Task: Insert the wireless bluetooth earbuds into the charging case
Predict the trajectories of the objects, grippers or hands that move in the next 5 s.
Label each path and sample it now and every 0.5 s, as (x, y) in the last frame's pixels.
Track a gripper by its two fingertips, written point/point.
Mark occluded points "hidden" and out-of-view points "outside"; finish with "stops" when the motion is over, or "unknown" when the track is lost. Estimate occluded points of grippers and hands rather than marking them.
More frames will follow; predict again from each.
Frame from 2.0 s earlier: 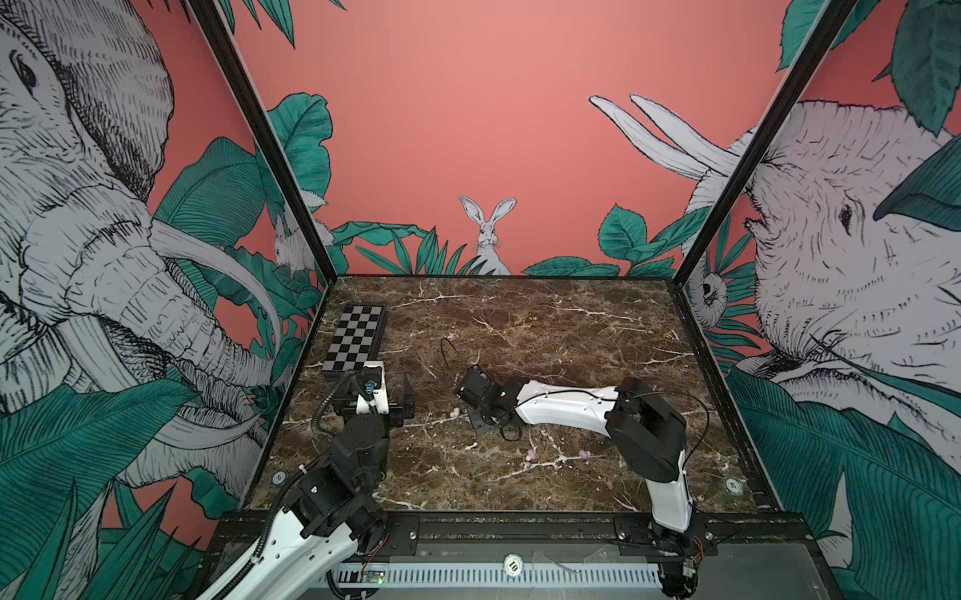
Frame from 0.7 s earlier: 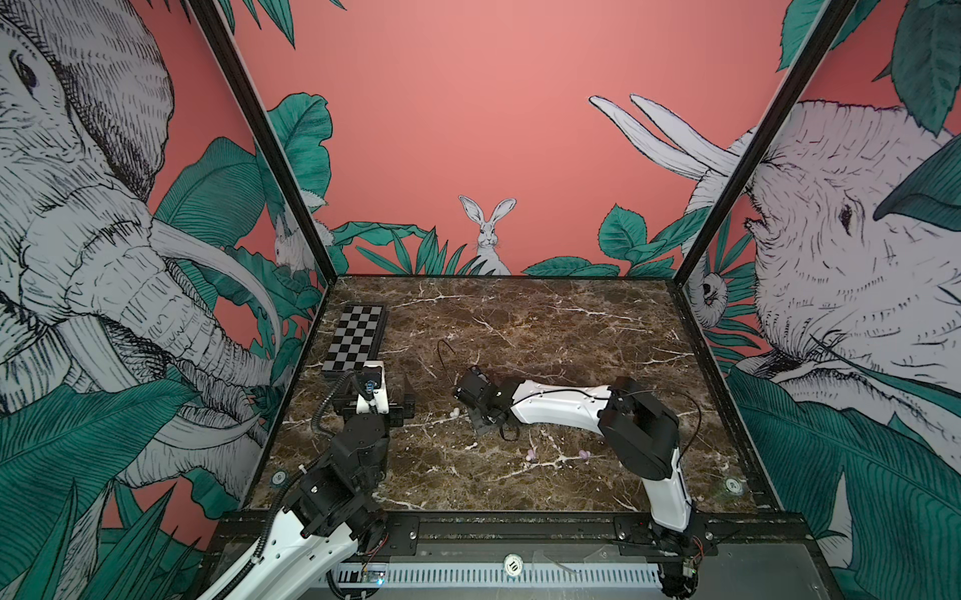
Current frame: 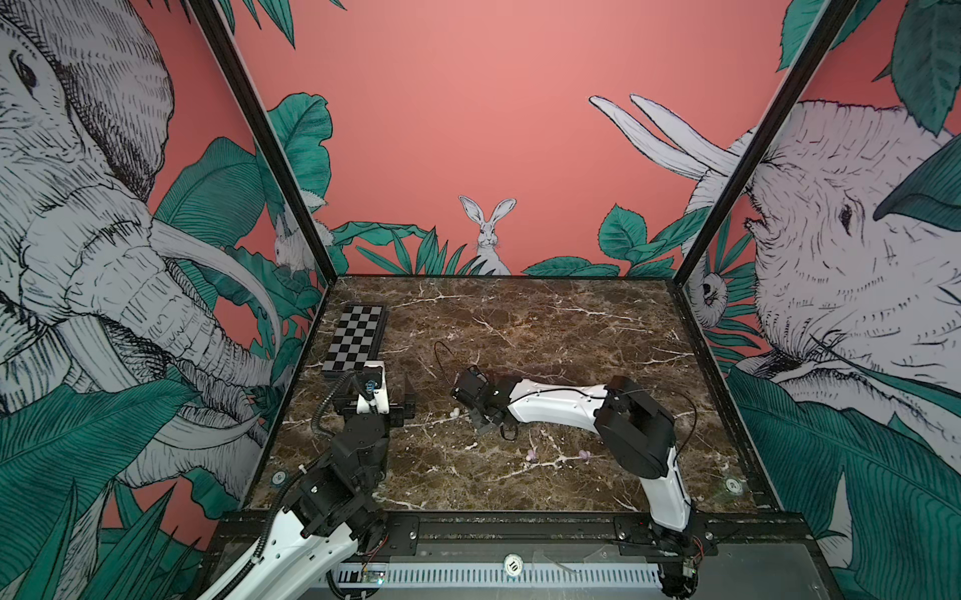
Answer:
robot's right gripper: (487, 415)/(494, 410) (485, 411)/(492, 407) (487, 411)/(491, 408) (488, 407)/(492, 405) (476, 395)/(479, 393) stops

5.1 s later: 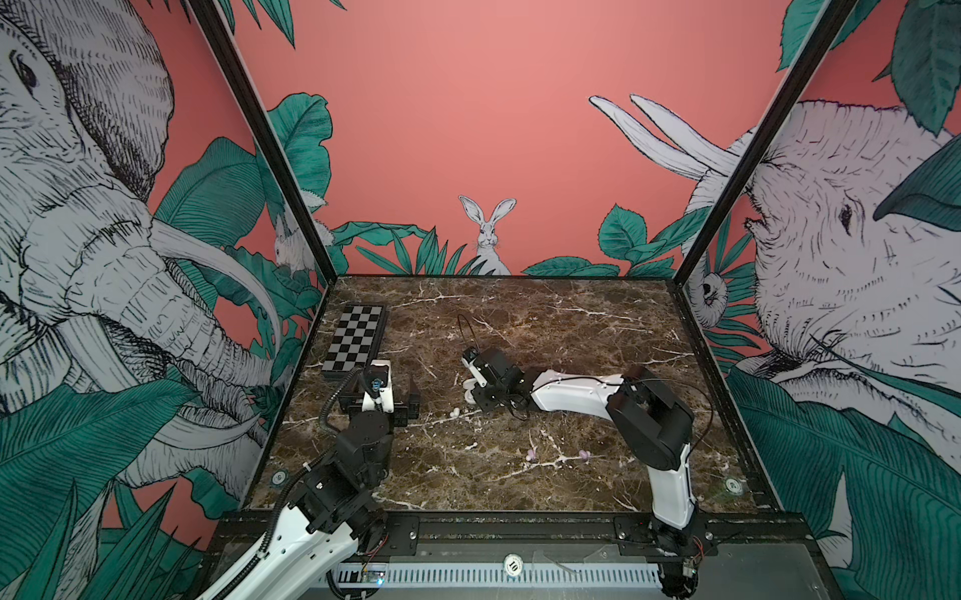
robot's left gripper: (362, 373)/(410, 375) (362, 373)/(409, 374) (361, 373)/(409, 374) (362, 373)/(410, 374) (377, 371)/(423, 379) (416, 389)/(455, 402) (433, 411)/(468, 419) (444, 412)/(475, 420) (449, 405)/(478, 412) stops
robot's right gripper: (477, 390)/(480, 387) (477, 390)/(480, 387) (475, 391)/(482, 386) (474, 394)/(486, 386) (477, 385)/(508, 371) (496, 392)/(528, 383) (505, 388)/(537, 379) (525, 383)/(560, 373) (530, 384)/(566, 374) stops

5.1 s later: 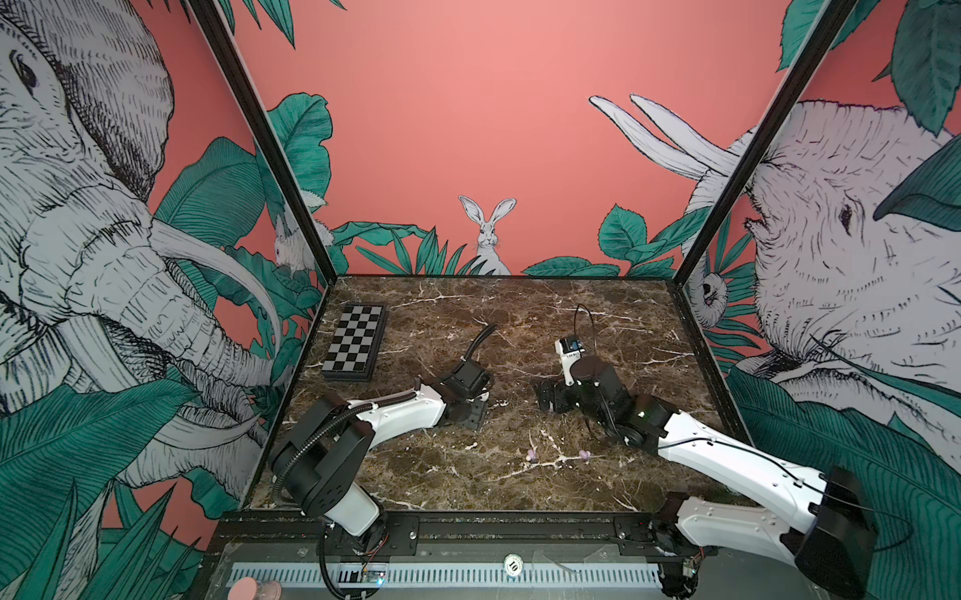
robot's left gripper: (454, 408)/(478, 416) (454, 408)/(477, 415) (450, 408)/(471, 413) (449, 407)/(468, 412) (450, 408)/(470, 411) (452, 412)/(467, 415) (451, 411)/(463, 413) (450, 410)/(460, 412) stops

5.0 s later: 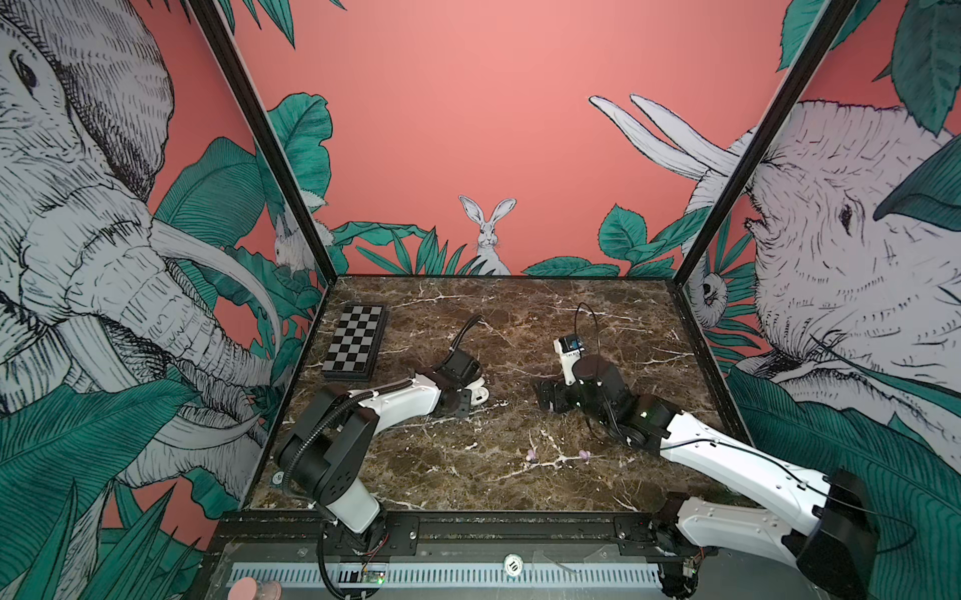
robot's left gripper: (445, 403)/(459, 405) (448, 400)/(459, 402) (446, 401)/(457, 403) (443, 405)/(452, 406) (438, 428)/(447, 427) (441, 423)/(454, 422) (439, 389)/(462, 386) (357, 363)/(402, 355) (326, 381)/(374, 368) stops
robot's right gripper: (532, 381)/(566, 370) (531, 380)/(565, 370) (530, 381)/(563, 370) (526, 382)/(559, 370) (517, 389)/(547, 377) (512, 392)/(540, 381) (504, 404)/(530, 389) (448, 431)/(466, 408) (435, 434)/(453, 413) (433, 437)/(452, 417) (430, 443)/(449, 422)

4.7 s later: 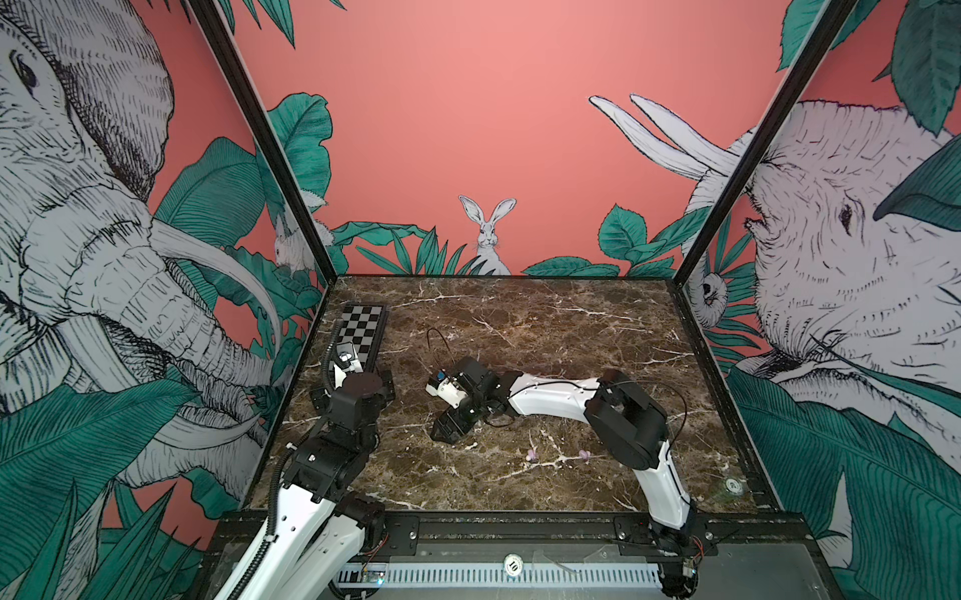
robot's right gripper: (431, 439)/(450, 419) (430, 447)/(450, 426) (428, 455)/(449, 437) (432, 451)/(450, 434) (434, 432)/(447, 420) (441, 432)/(452, 422) (442, 434)/(451, 425) (440, 435)/(447, 428) (438, 435)/(443, 430) (439, 434)/(442, 431) (454, 413)/(457, 411)

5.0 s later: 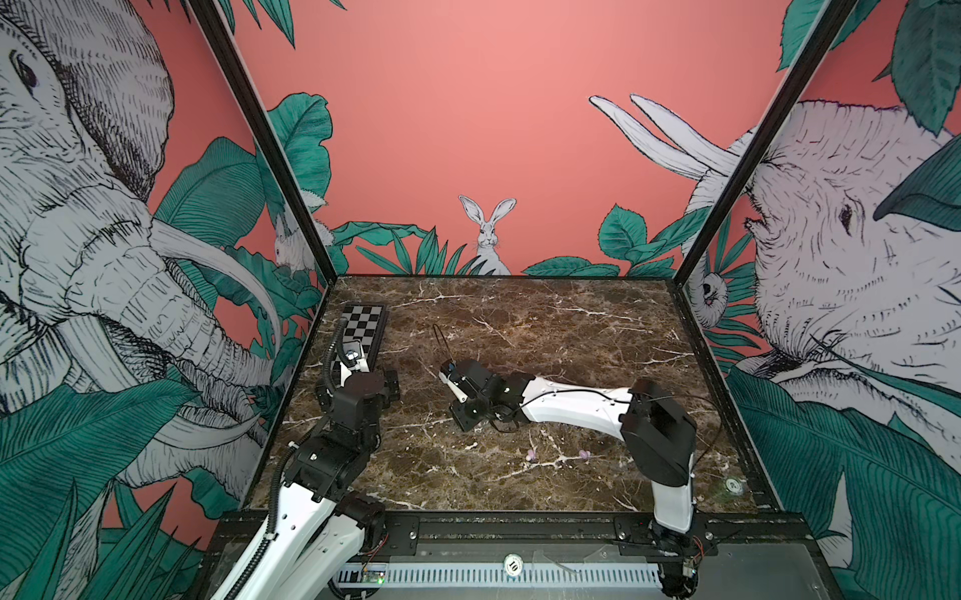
robot's left gripper: (335, 373)/(383, 364) (370, 375)/(415, 378) (387, 379)/(430, 385) (374, 381)/(417, 382) (381, 379)/(424, 382) (367, 379)/(411, 378) (380, 380)/(423, 383) (396, 379)/(437, 387) stops
robot's right gripper: (454, 413)/(457, 411) (468, 395)/(471, 393) stops

